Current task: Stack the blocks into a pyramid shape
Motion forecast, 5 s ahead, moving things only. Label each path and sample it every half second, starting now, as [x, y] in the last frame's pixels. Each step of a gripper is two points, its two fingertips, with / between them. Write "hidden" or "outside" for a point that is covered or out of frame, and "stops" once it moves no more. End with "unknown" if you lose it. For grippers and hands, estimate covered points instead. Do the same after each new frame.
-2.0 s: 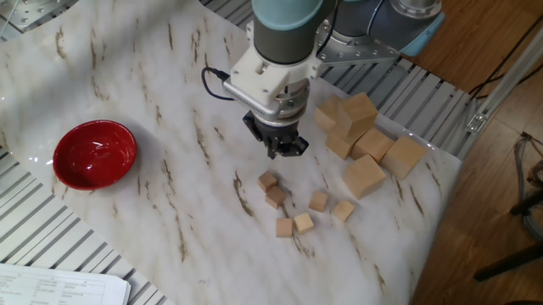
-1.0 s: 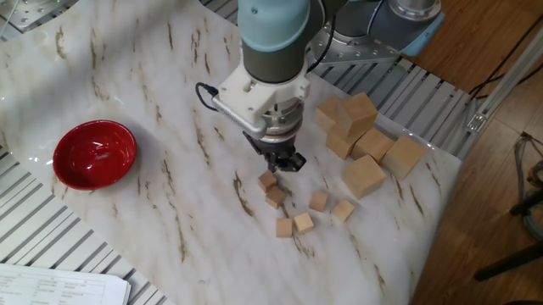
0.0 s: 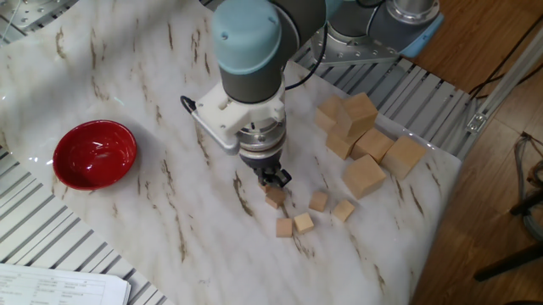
gripper: [266, 181]/[265, 180] [272, 186]/[264, 178] [273, 185]/[261, 173] [270, 186]/[254, 172] [272, 188]/[249, 170] [279, 190]/[246, 166] [281, 188]/[248, 166] [271, 188]/[248, 171] [266, 190]/[249, 177] stops

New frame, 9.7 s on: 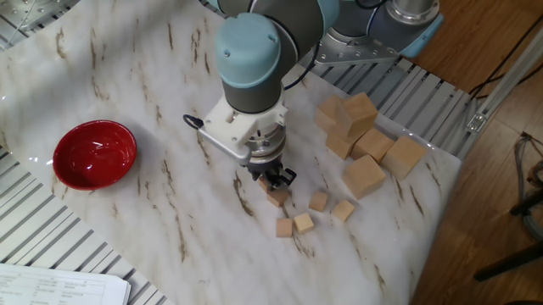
gripper: [274, 187]/[258, 177] [272, 189]/[257, 178] [271, 189]/[256, 178] [270, 188]/[256, 177] [269, 188]/[256, 178] [268, 187]/[254, 177] [264, 185]/[248, 177] [261, 187]/[243, 183] [264, 189]/[245, 187] [264, 182]/[245, 185] [264, 181]/[245, 188]

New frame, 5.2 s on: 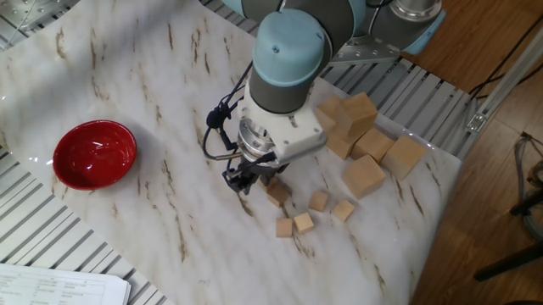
gripper: [265, 182]/[246, 190] [270, 181]/[250, 191] [274, 179]/[254, 189] [271, 182]/[256, 189] [273, 181]/[256, 189] [273, 179]/[255, 188] [270, 179]/[252, 188] [272, 177]/[250, 188] [273, 175]/[251, 188] [277, 177]/[255, 189] [274, 179]/[257, 189]

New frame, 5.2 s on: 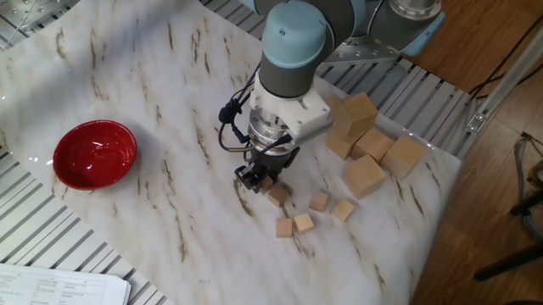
small wooden cube: [265, 184] [262, 185] [259, 182] [255, 179] [252, 176] [250, 176] [247, 175] [244, 171] [240, 165] [237, 160] [237, 158]
gripper: [273, 180]/[256, 189] [269, 182]/[257, 189] [267, 182]/[256, 188] [264, 180]/[257, 184] [257, 175]/[250, 179] [254, 176]/[251, 178] [250, 175]/[247, 177] [246, 171]/[242, 173] [241, 165]/[238, 167] [239, 160]/[236, 162] [239, 159]/[235, 162]

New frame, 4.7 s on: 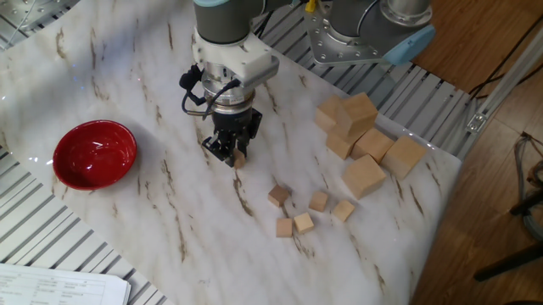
small wooden cube: [237, 158] [237, 158] [235, 155] [235, 155] [234, 154] [227, 143] [221, 134] [216, 128] stops
gripper: [239, 159]/[235, 161] [240, 159]/[236, 162] [238, 156]/[234, 158] [239, 157]/[235, 159] [237, 155]/[233, 157] [231, 144]/[226, 146] [225, 134]/[220, 137] [219, 128]/[215, 131] stops

